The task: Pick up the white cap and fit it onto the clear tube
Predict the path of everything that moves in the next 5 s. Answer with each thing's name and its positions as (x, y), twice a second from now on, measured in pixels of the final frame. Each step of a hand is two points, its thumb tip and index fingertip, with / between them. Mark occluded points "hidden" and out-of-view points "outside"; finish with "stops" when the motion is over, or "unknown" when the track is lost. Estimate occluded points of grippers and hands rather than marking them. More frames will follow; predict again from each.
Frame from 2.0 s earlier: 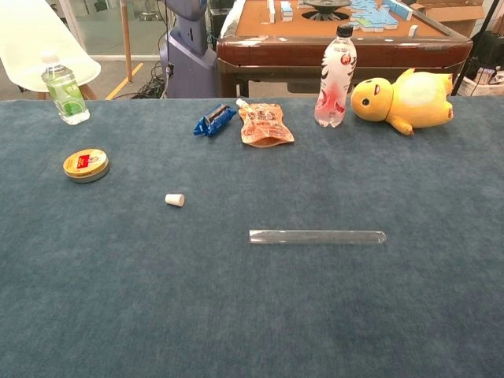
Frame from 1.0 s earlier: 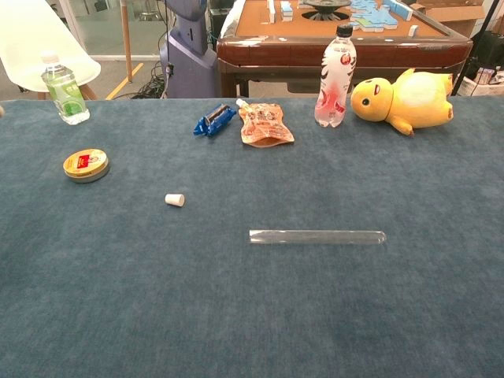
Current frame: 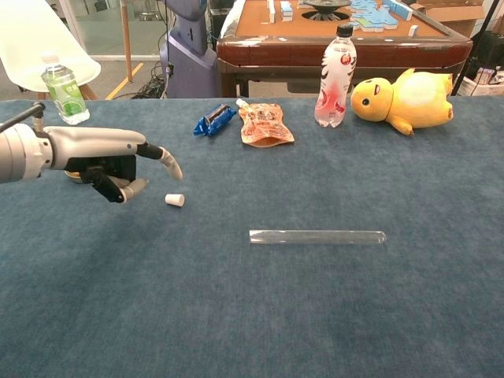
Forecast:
white cap: (175, 200) (175, 200) (175, 200) (170, 198) (161, 195) stops
left robot hand: (147, 181)/(180, 178) (158, 198)/(187, 198) (165, 203)/(191, 203) (154, 202)/(180, 200) (136, 192)/(166, 190) (141, 180)/(169, 178) (161, 192)/(174, 176) (159, 197)/(172, 182) (158, 197)/(169, 185) (158, 198)/(166, 187) (158, 197)/(165, 188)

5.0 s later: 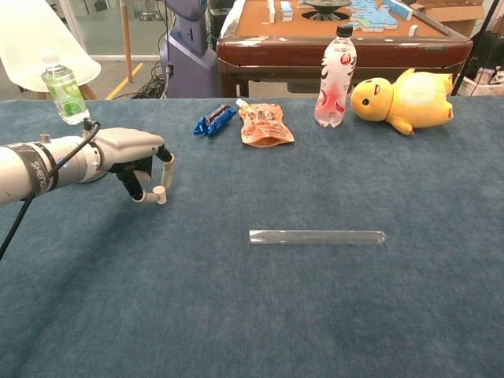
white cap: (160, 195) (162, 191) (145, 173) (120, 167) (110, 172) (110, 175) (108, 167) (107, 145) (111, 104) (129, 84) (156, 91)
clear test tube: (317, 237) (317, 237) (317, 237) (317, 237) (317, 237) (316, 236) (311, 224) (304, 201) (281, 171) (247, 154) (229, 151)
left robot hand: (158, 197)/(165, 188) (160, 193)/(165, 185) (143, 175)/(147, 167) (118, 169)/(123, 160) (106, 174)/(113, 165) (107, 177)/(113, 168) (105, 170)/(111, 160) (104, 148)/(109, 139) (107, 106)/(112, 97) (125, 84)/(130, 77) (152, 93)/(157, 84)
right robot hand: outside outside outside (419, 194)/(407, 169) (345, 229)/(338, 207) (319, 243)/(315, 224) (301, 231)/(300, 216) (292, 206)/(295, 193) (270, 175)/(275, 163) (237, 157)/(245, 147) (220, 155)/(227, 145)

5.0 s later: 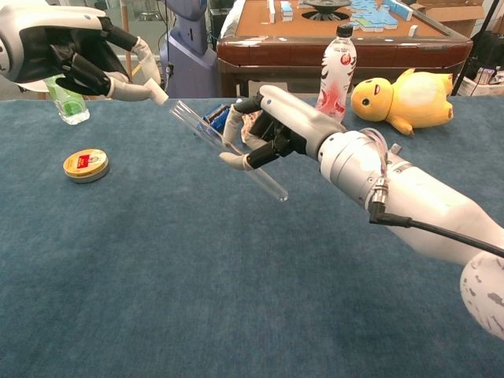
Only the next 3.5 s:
white cap: (156, 91) (165, 94) (169, 92) (165, 92) (178, 116) (244, 166) (259, 186) (259, 196)
clear test tube: (229, 151) (227, 149) (223, 146) (221, 143) (241, 152) (309, 178) (323, 190) (319, 198)
left robot hand: (152, 93)/(157, 84) (161, 94)/(165, 87) (164, 94)/(169, 85) (163, 94)/(171, 82) (154, 103)/(178, 75) (134, 114)/(158, 77) (127, 126)/(152, 88) (124, 132)/(149, 93)
right robot hand: (220, 155)/(227, 145) (219, 154)/(226, 143) (213, 148)/(220, 138) (209, 146)/(217, 136) (229, 156)/(236, 145) (296, 183)/(299, 172) (309, 196)/(312, 185) (309, 200)/(307, 180)

